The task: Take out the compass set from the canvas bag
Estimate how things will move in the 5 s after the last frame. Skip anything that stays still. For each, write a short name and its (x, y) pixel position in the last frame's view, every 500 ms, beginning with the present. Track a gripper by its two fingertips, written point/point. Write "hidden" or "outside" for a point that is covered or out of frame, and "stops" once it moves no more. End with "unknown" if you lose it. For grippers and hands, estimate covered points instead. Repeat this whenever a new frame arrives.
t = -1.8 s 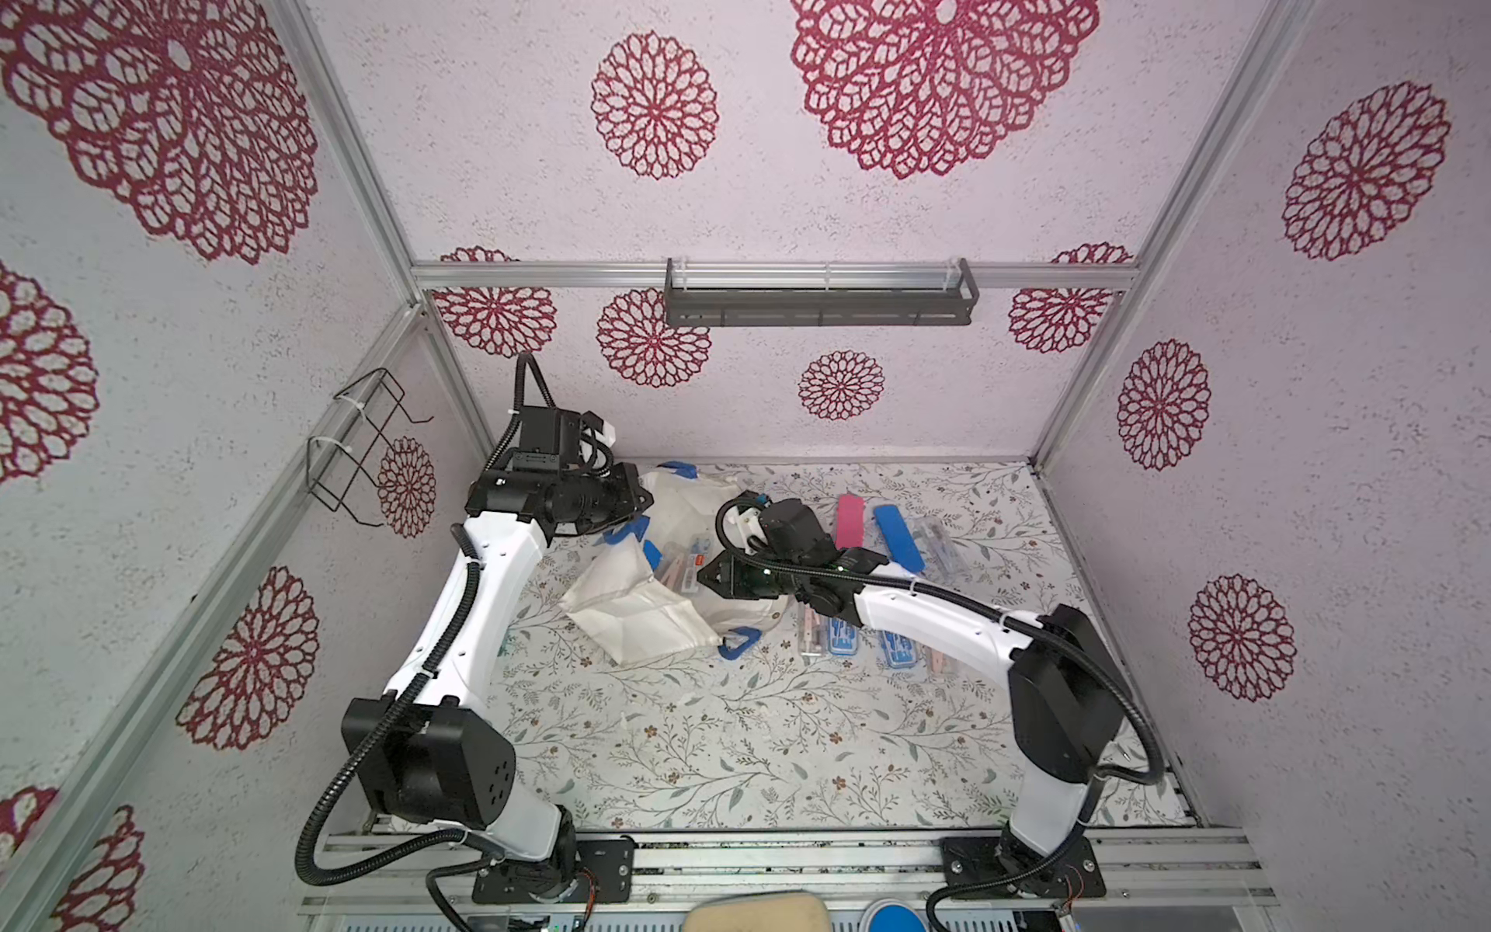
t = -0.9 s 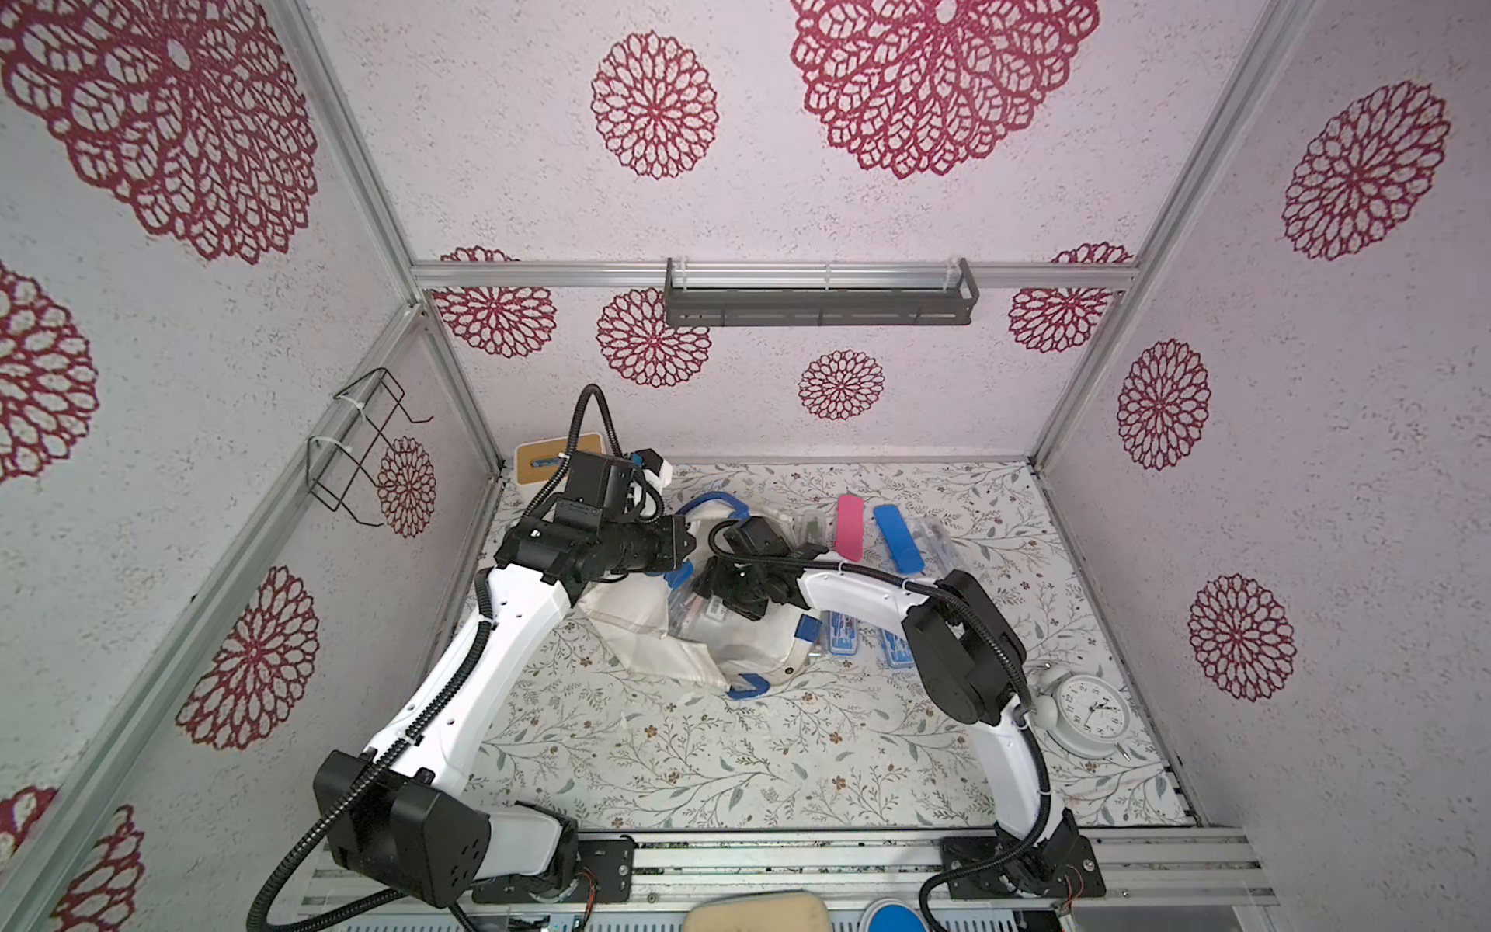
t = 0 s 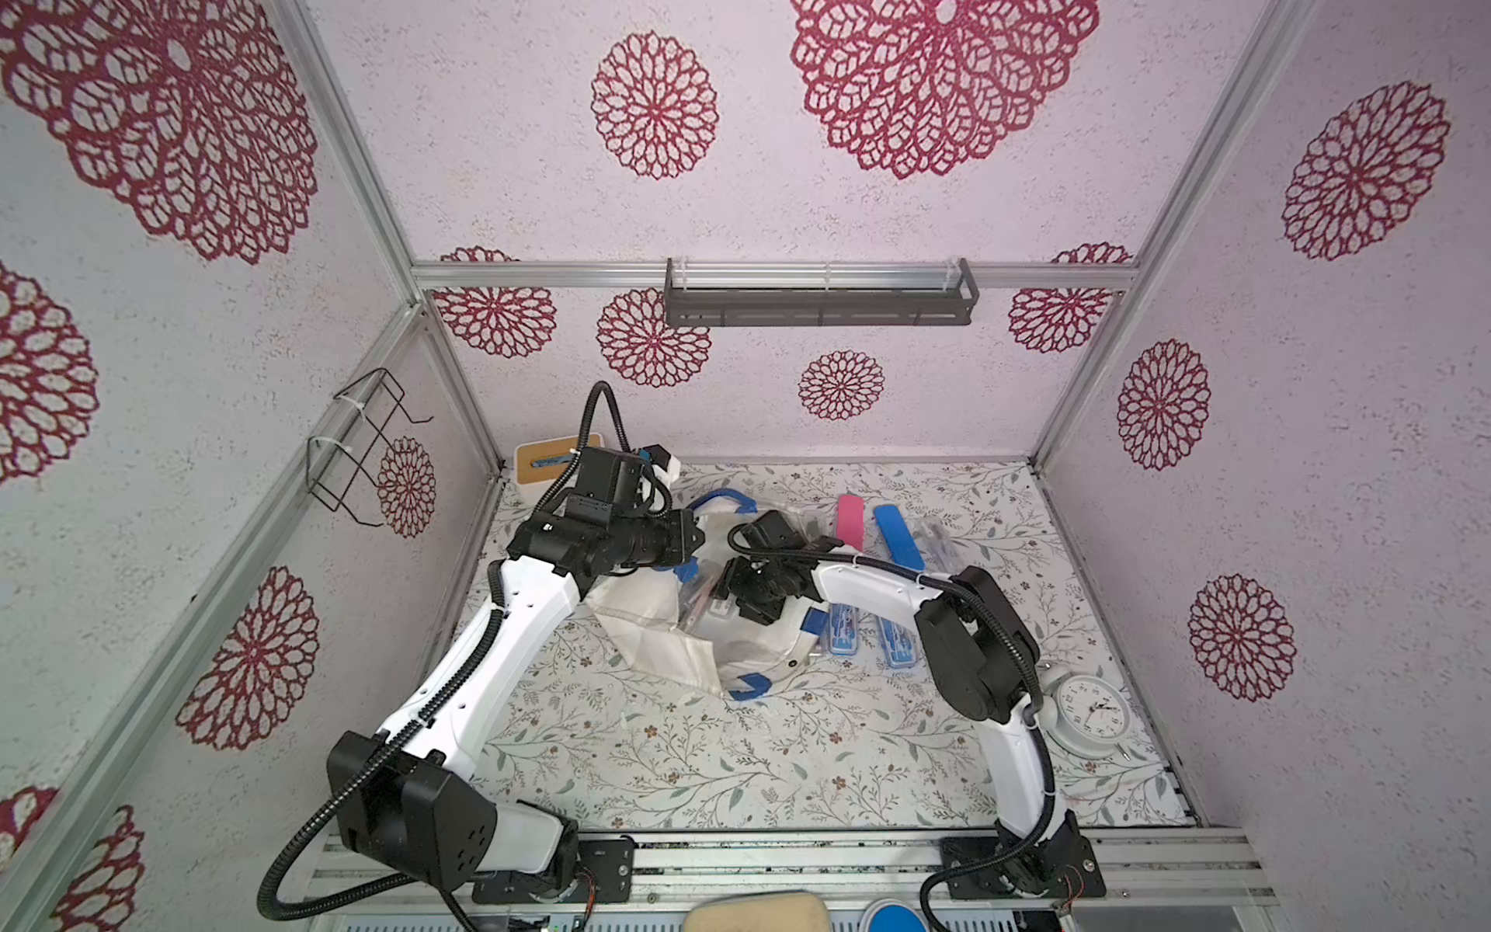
white canvas bag with blue handles: (699, 599) (699, 593) (701, 585) (705, 576) (707, 568) (709, 566) (710, 570) (708, 571) (701, 566) stops
blue plastic case: hidden hidden hidden hidden (706, 573) (707, 584) (710, 602) (706, 603) (699, 599) (699, 585) hidden
clear compass set case: (699, 601) (697, 595) (699, 588) (704, 583) hidden hidden (720, 566) (720, 564) (711, 552) (690, 557) (697, 556)
left gripper: (704, 536)/(701, 543) (705, 536)/(703, 543) (708, 535)/(706, 542) (712, 532)/(710, 539) (714, 531)/(712, 538) (716, 530)/(714, 537) (717, 527)/(715, 534) (715, 527)/(713, 534) (699, 515)/(697, 522) (676, 510)/(673, 517) (682, 507)/(680, 514)
right gripper: (713, 585)/(724, 608) (708, 586)/(722, 605) (712, 581)/(725, 599) (715, 564)/(729, 587) (716, 547)/(731, 576) (718, 555)/(735, 585) (720, 578)/(742, 608) (715, 578)/(738, 608) (727, 569)/(748, 594) (762, 538)/(771, 562) (749, 554)/(761, 573)

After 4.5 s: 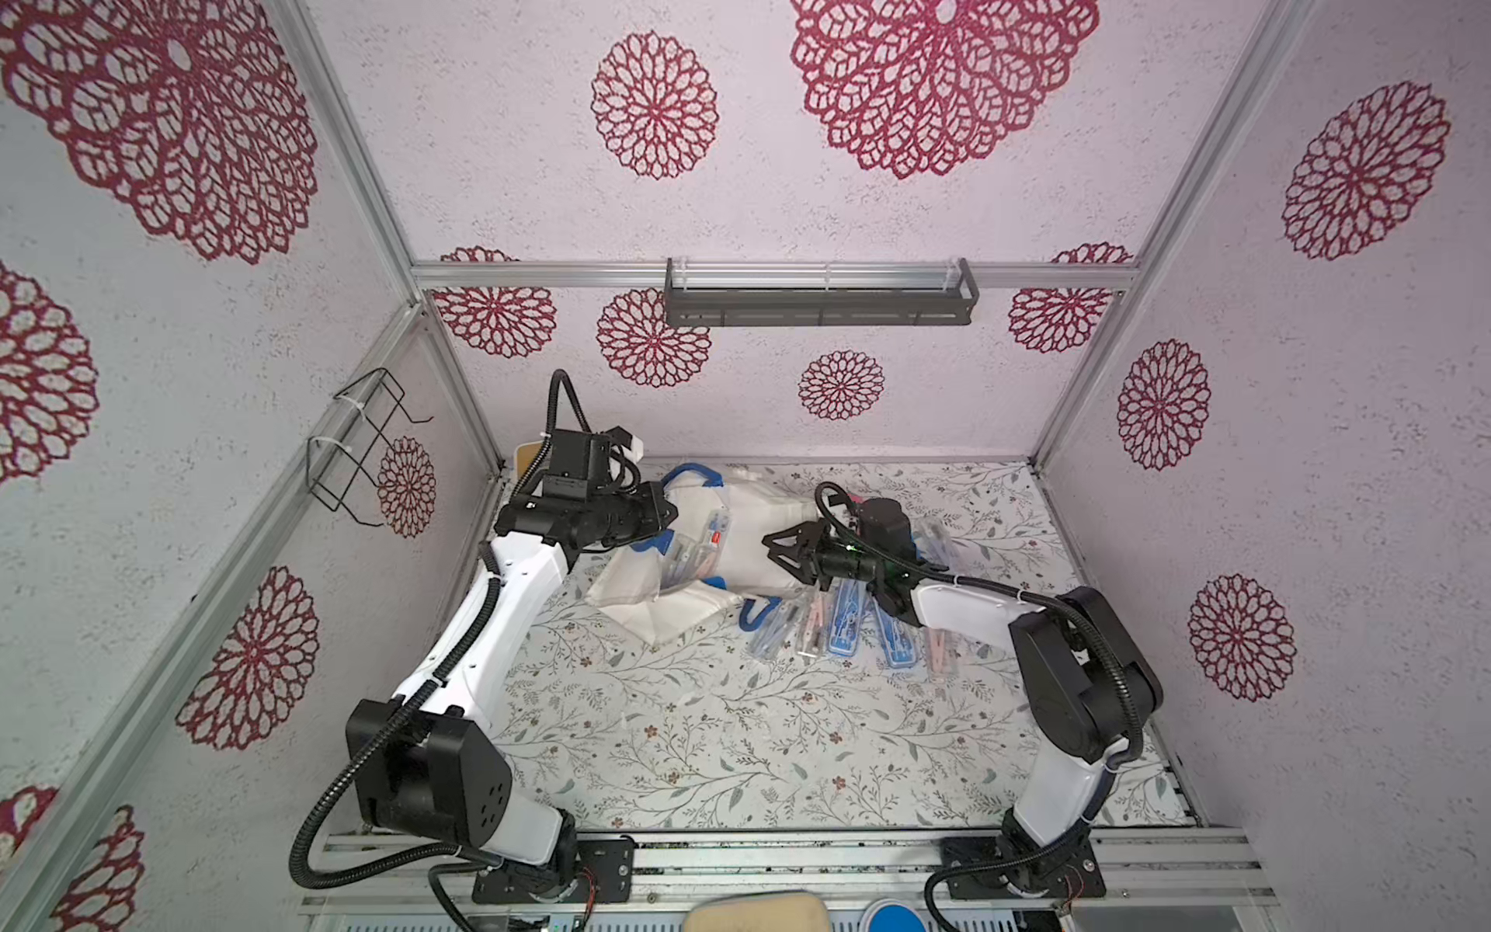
clear compass set case: (690, 557) (697, 556) (704, 555) (711, 555) (716, 562) (725, 566) (727, 566) (729, 564) (729, 566) (716, 561) (706, 559)
left gripper: (676, 510)/(673, 517) (682, 507)/(680, 514) (688, 504)/(686, 511) (694, 501)/(692, 508) (706, 507)/(704, 514) (718, 520)/(716, 527) (721, 528)/(719, 535) (726, 525)/(723, 532) (727, 521)/(724, 528) (708, 510)/(706, 517) (694, 504)/(691, 511)
right gripper: (762, 538)/(771, 562) (749, 554)/(761, 573) (737, 569)/(751, 585) (724, 585)/(741, 596) (717, 594)/(738, 608) (721, 590)/(745, 611) (717, 585)/(744, 614) (712, 587)/(738, 619) (711, 600)/(736, 624) (718, 579)/(744, 600) (707, 580)/(732, 596)

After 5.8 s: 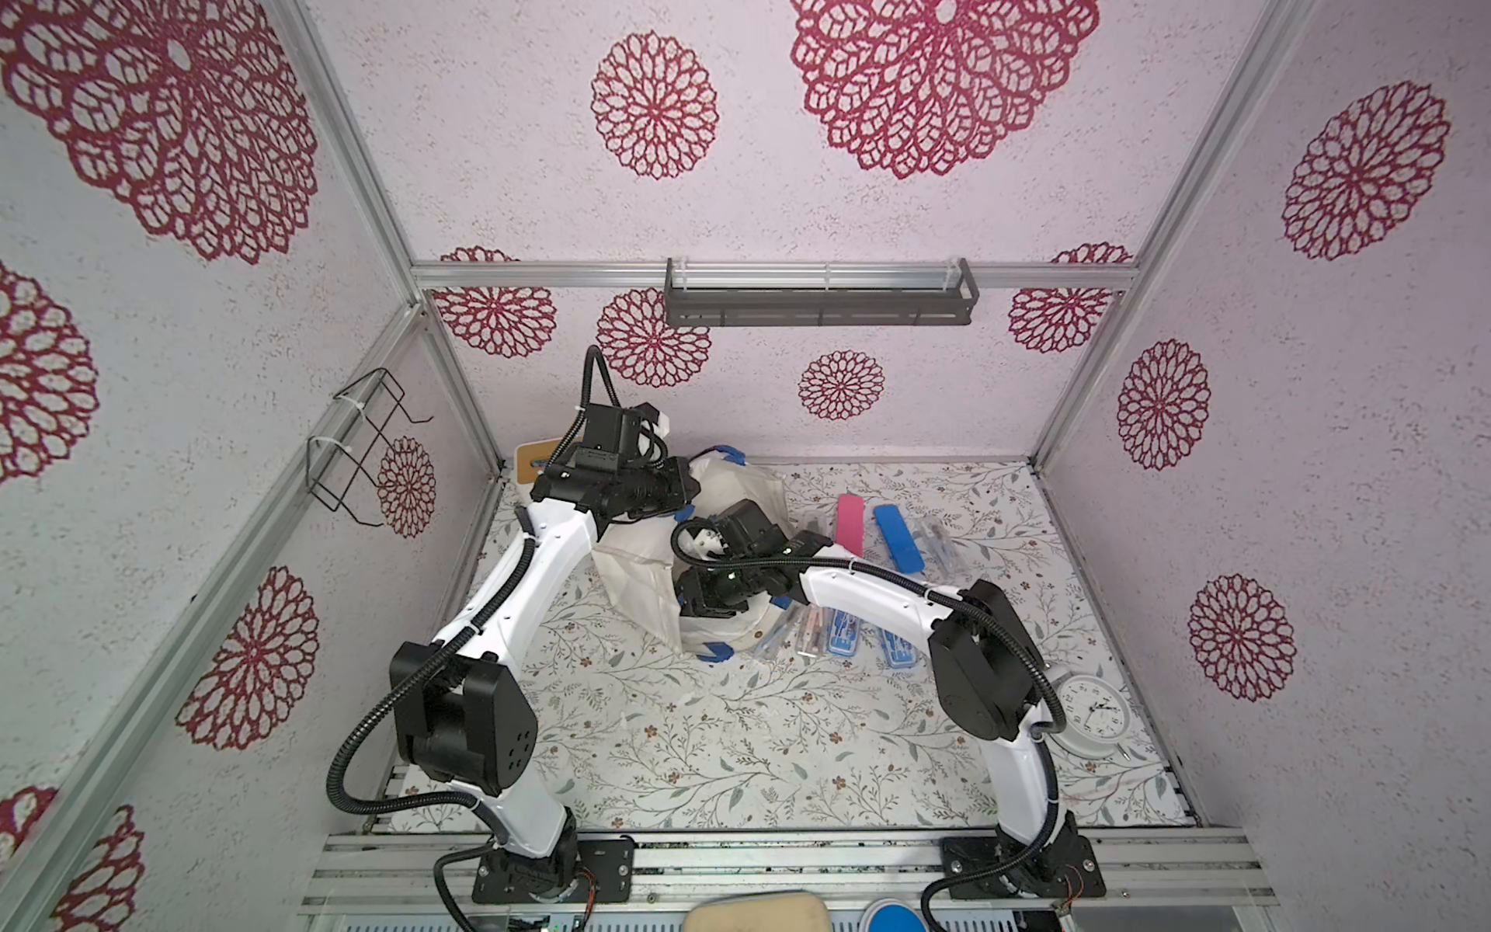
blue plastic case: hidden hidden (687, 594) (686, 594) (686, 595) (701, 586) (753, 585) (801, 650) (805, 715) stops
right gripper: (678, 594)/(685, 615) (690, 584)/(708, 603) (691, 580)/(717, 602) (687, 582)/(711, 607) (688, 586)/(711, 607) (709, 577)/(728, 594) (769, 573)/(786, 589) (816, 635)/(833, 647) (817, 667)/(833, 677) (799, 601)/(814, 612) (702, 582)/(718, 596)

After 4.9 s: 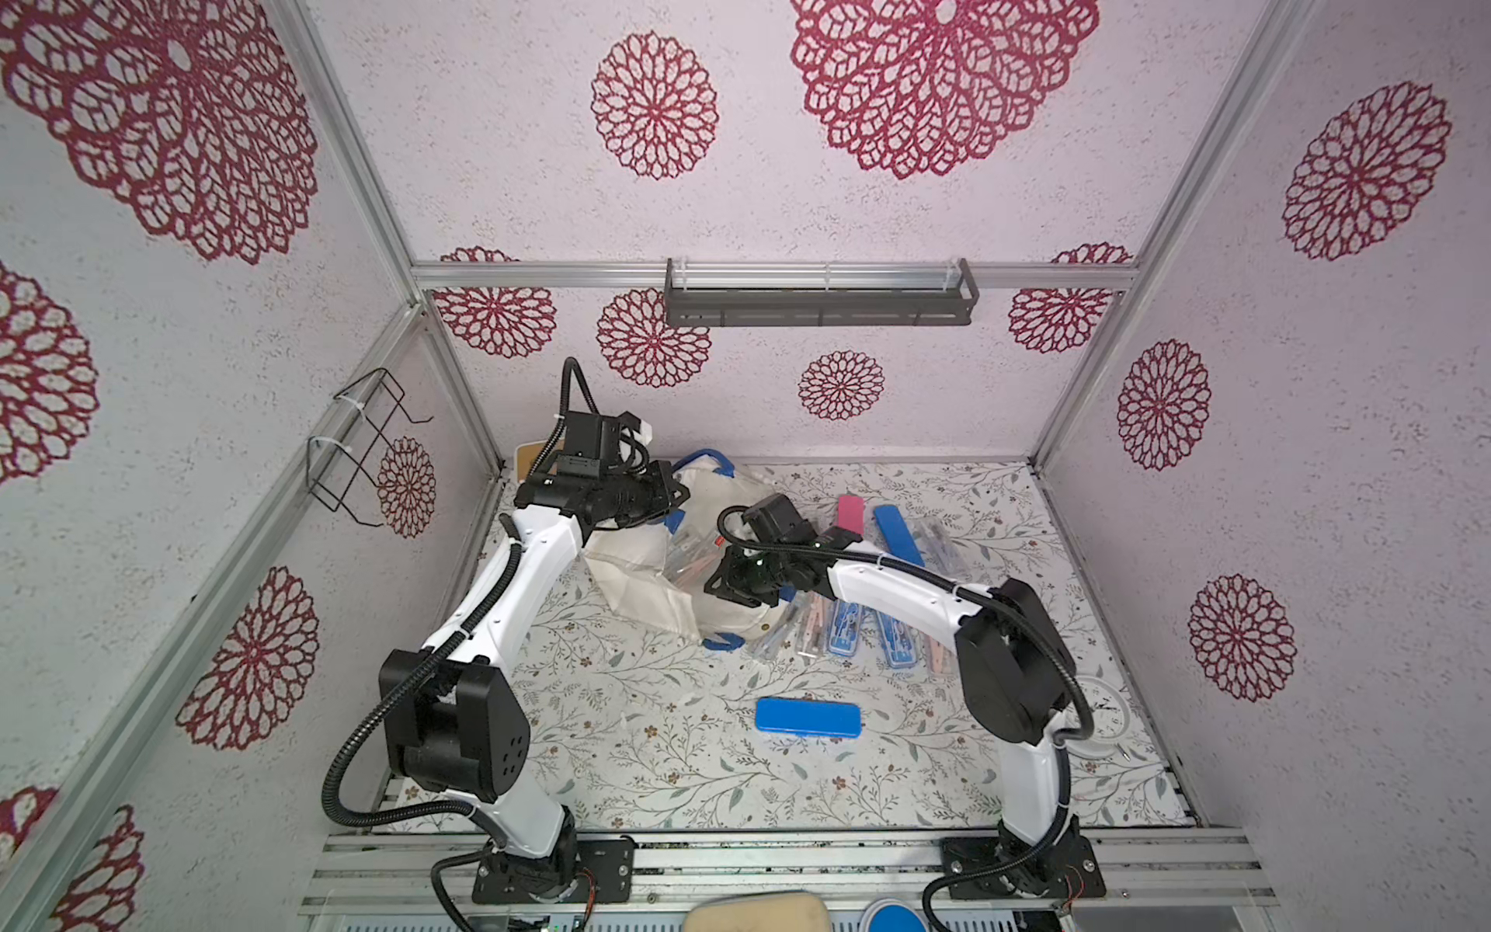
white canvas bag with blue handles: (690, 555) (692, 557) (699, 559) (700, 560) (701, 562) (698, 560) (689, 552) (674, 539) (634, 530) (637, 532) (650, 541)
clear compass set with red label: (713, 543) hidden hidden hidden hidden hidden hidden (692, 528) (651, 527) (655, 531) (668, 543)
left gripper: (687, 492)/(685, 499) (694, 494)/(692, 501) (706, 501)/(704, 508) (708, 506)/(706, 513) (711, 510)/(708, 517) (703, 507)/(701, 514) (682, 497)/(680, 504) (652, 483)/(650, 490) (606, 455)/(604, 462) (610, 461)/(607, 468) (626, 471)/(623, 478)
right gripper: (704, 587)/(720, 596) (694, 564)/(711, 592) (687, 552)/(701, 582) (688, 555)/(702, 581) (689, 557)/(704, 580) (696, 554)/(714, 576) (741, 549)/(761, 571) (808, 565)/(825, 582) (767, 589)/(785, 604) (757, 570)/(771, 589) (790, 557)/(806, 578)

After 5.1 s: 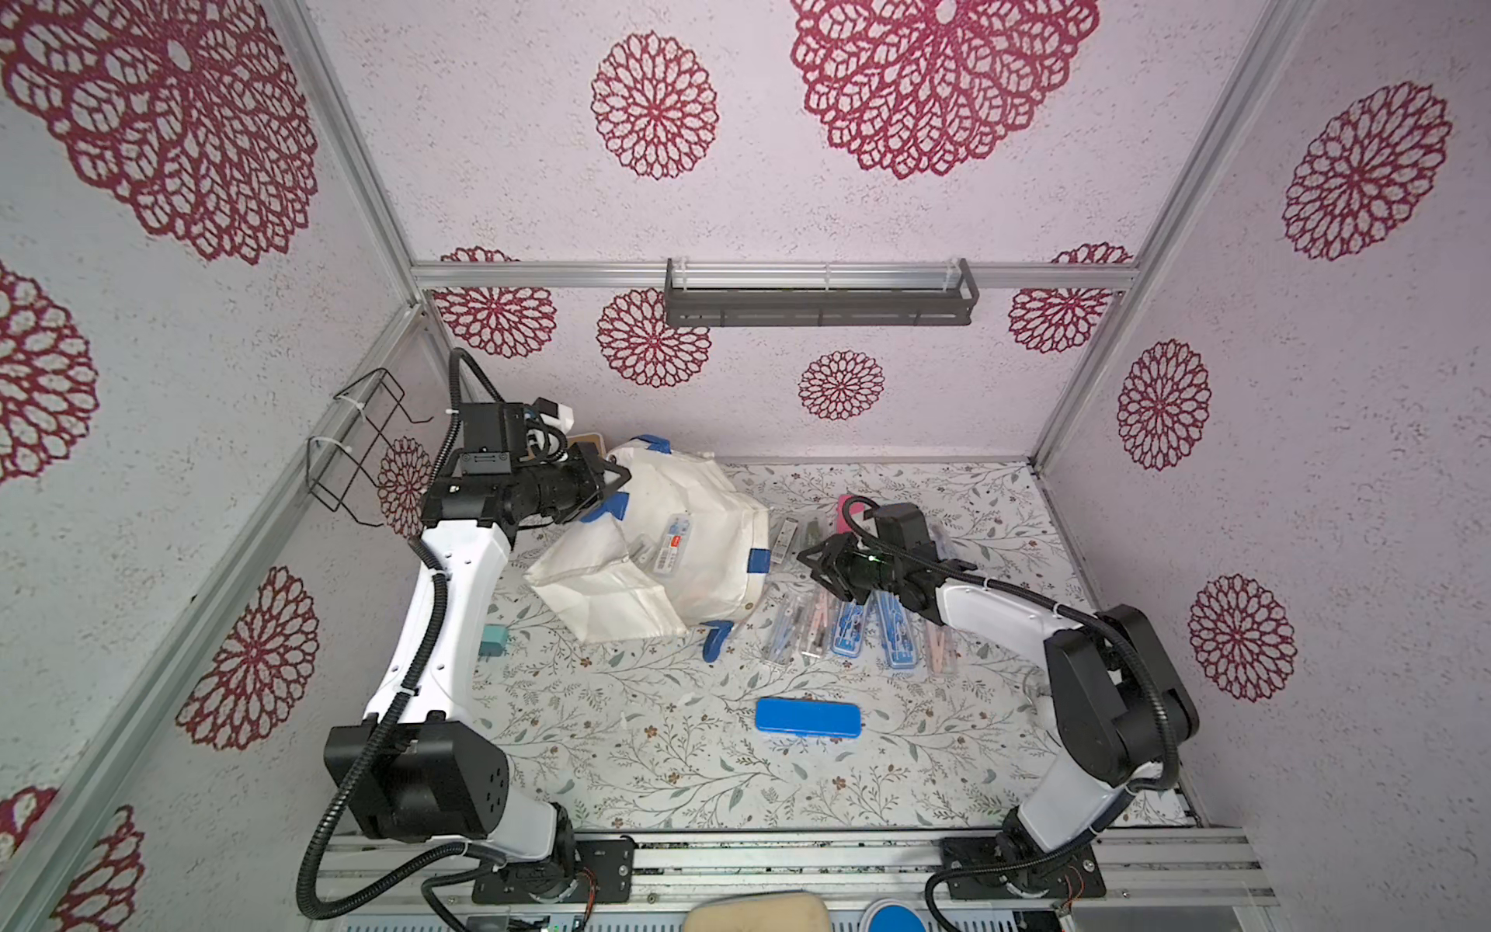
white canvas bag with blue handles: (652, 543) (669, 561) (686, 579) (698, 589) (699, 586) (701, 577) stops
left gripper: (629, 473)/(627, 480) (659, 494)/(656, 501) (688, 514)/(686, 521) (709, 527)/(707, 534) (712, 530)/(710, 537) stops
right gripper: (797, 555)/(813, 576) (763, 566)/(782, 587) (729, 578)/(750, 599) (705, 579)/(730, 603) (702, 570)/(718, 596) (705, 561)/(717, 587) stops

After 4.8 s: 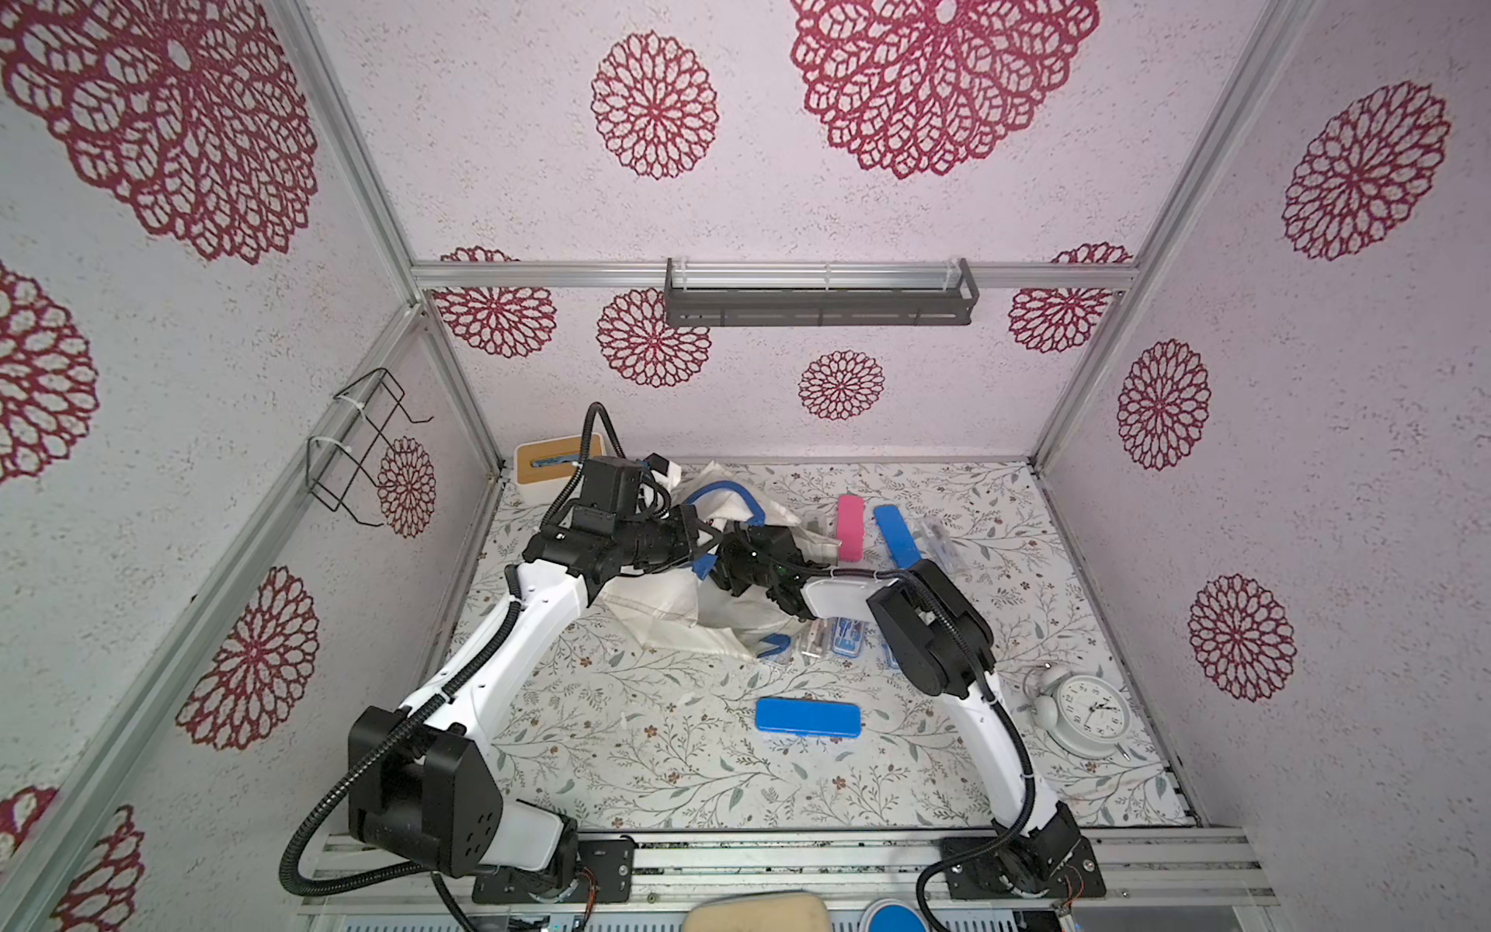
white canvas bag with blue handles: (708, 569) (708, 569) (711, 564) (713, 569) (715, 571) (715, 572) (713, 578) (692, 557) (677, 542) (669, 534) (666, 531)
clear compass set case: hidden hidden hidden hidden hidden hidden hidden hidden (746, 547) (818, 569) (745, 697)
left gripper: (720, 534)/(718, 541) (720, 534)/(718, 541) (715, 527)/(713, 534) (718, 522)/(715, 529) (721, 521)/(719, 528) (724, 525)/(722, 532) (724, 529)/(722, 536) (691, 504)/(689, 511) (663, 488)/(661, 495) (643, 485)/(641, 492) (641, 485)/(638, 492)
right gripper: (708, 555)/(718, 582) (708, 555)/(720, 580) (713, 543)/(727, 569) (708, 557)/(727, 580) (700, 591)/(715, 609) (704, 587)/(716, 601) (704, 576)/(720, 589) (715, 535)/(731, 555) (750, 519)/(766, 541) (820, 541)/(836, 559) (729, 669)/(748, 673)

